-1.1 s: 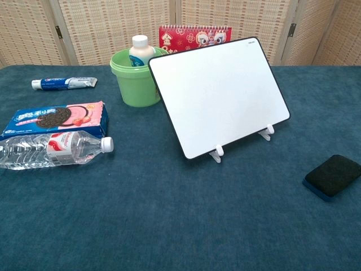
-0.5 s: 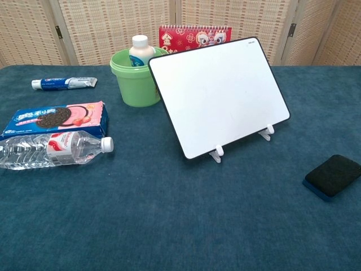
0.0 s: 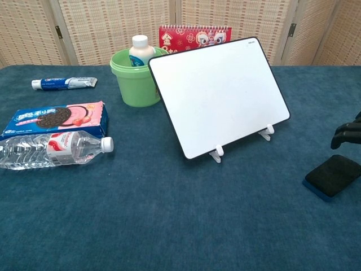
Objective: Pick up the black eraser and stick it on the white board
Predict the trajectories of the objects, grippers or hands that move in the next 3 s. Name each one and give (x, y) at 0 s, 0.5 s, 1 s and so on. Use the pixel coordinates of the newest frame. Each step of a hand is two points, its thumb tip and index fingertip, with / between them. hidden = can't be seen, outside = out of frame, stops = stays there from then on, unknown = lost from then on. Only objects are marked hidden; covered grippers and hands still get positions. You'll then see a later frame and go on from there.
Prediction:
black eraser: (333, 177) (333, 177) (333, 176) (309, 129) (248, 91) (233, 81) (232, 81)
right robot hand: (360, 181)/(335, 147) (360, 187)/(319, 155) (350, 181)/(322, 161) (322, 139)/(303, 114) (261, 100)/(248, 75) (244, 92)/(226, 58) (253, 92)/(231, 43)

